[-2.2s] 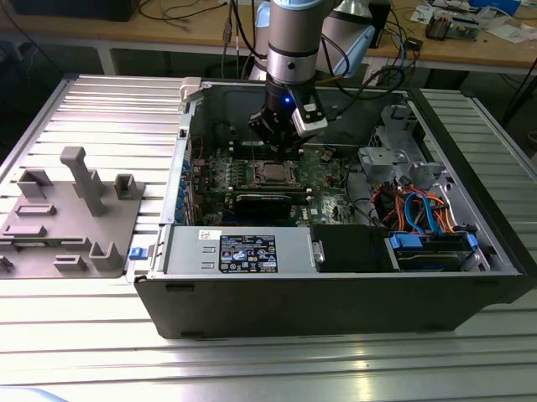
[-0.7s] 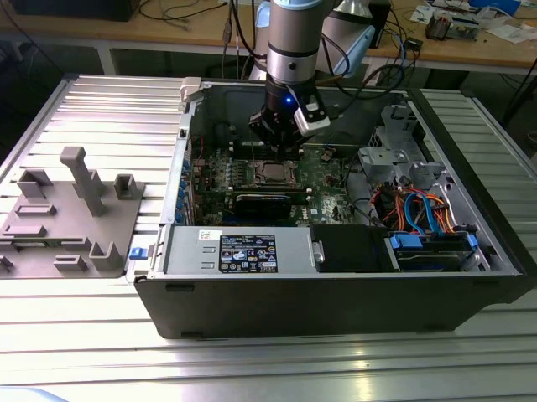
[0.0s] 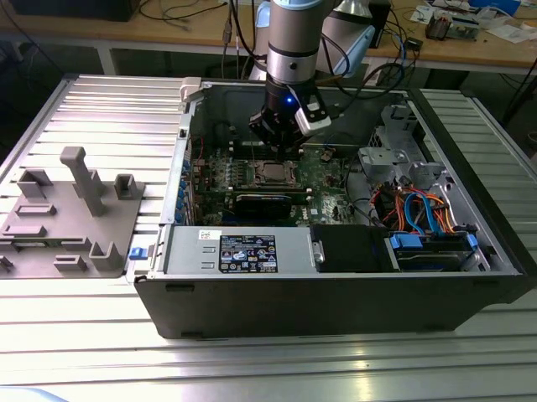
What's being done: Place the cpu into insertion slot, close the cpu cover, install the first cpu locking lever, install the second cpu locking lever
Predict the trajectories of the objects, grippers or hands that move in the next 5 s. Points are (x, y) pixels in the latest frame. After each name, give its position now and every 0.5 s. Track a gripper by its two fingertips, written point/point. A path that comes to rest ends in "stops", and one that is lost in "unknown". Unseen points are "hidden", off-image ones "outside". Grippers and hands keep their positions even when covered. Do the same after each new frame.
gripper: (280, 159)/(280, 159) (280, 159)/(280, 159) (280, 159)/(280, 159) (280, 159)/(280, 159) (280, 159)/(280, 159) (280, 159)/(280, 159) (280, 159)/(280, 159) (280, 159)/(279, 159) (280, 157)/(280, 157) (278, 156)/(278, 156) (263, 147)/(262, 147)

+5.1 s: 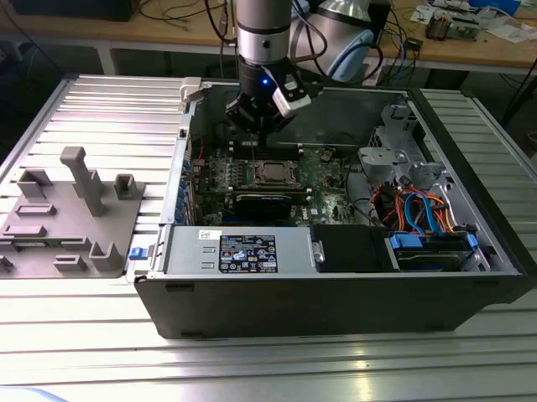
metal CPU locking lever: (253, 152) (253, 152) (253, 152) (253, 152) (253, 152) (256, 152) (261, 153) (266, 154) stops
gripper: (261, 147)/(261, 147) (254, 147)/(254, 147) (249, 146)/(249, 146) (243, 144)/(243, 144) (242, 140)/(242, 140) (244, 140)/(244, 140) (252, 140)/(251, 140) stops

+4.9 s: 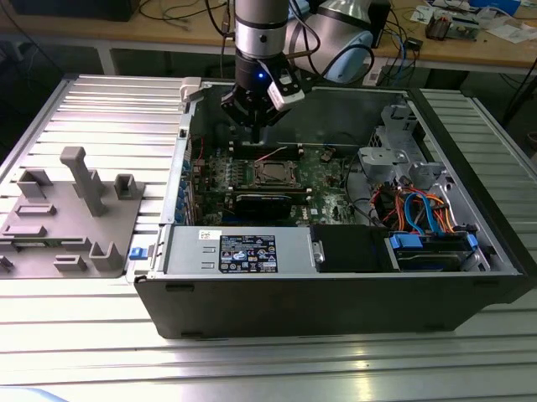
gripper: (255, 141)/(254, 141) (256, 141)/(255, 141) (259, 143)/(258, 143) (262, 145)/(262, 145) (262, 146)/(262, 146) (261, 148)/(261, 148) (261, 151)/(261, 151) (261, 152)/(261, 152) (261, 153)/(261, 153) (261, 155)/(261, 155) (266, 156)/(265, 156)

